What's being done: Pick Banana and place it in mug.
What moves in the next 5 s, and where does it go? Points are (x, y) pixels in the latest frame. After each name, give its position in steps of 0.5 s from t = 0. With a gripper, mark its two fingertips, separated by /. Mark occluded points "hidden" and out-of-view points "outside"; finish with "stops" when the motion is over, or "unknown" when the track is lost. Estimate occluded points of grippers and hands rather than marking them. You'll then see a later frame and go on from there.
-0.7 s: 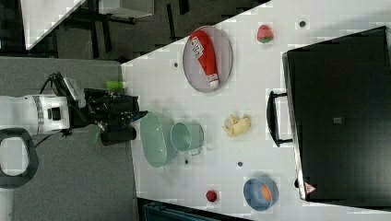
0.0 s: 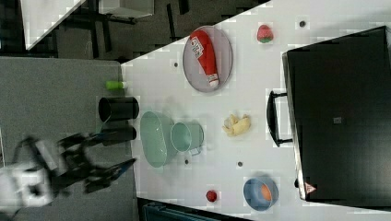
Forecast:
yellow peeled toy banana: (238, 125) (238, 125) (238, 125) (235, 124) (230, 121) (225, 117) (194, 121) (139, 134) (132, 139) (152, 139) (170, 138)
black robot gripper: (117, 132)/(136, 159) (158, 126)/(175, 150) (198, 120)/(214, 140) (221, 118)/(234, 134) (219, 119)/(230, 131) (218, 121)/(226, 128) (190, 129)/(196, 133) (138, 143)/(143, 147) (130, 146)/(135, 151) (149, 144)/(154, 149) (163, 141)/(167, 148)

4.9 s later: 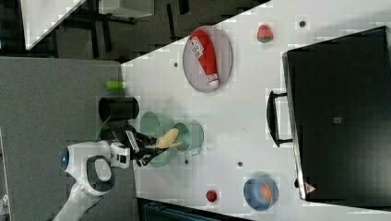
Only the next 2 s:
yellow peeled toy banana: (168, 139) (176, 137) (185, 136) stops
black robot gripper: (164, 142)/(169, 148) (157, 137)/(163, 150) (150, 132)/(158, 152) (142, 130)/(155, 157) (135, 130)/(153, 163)

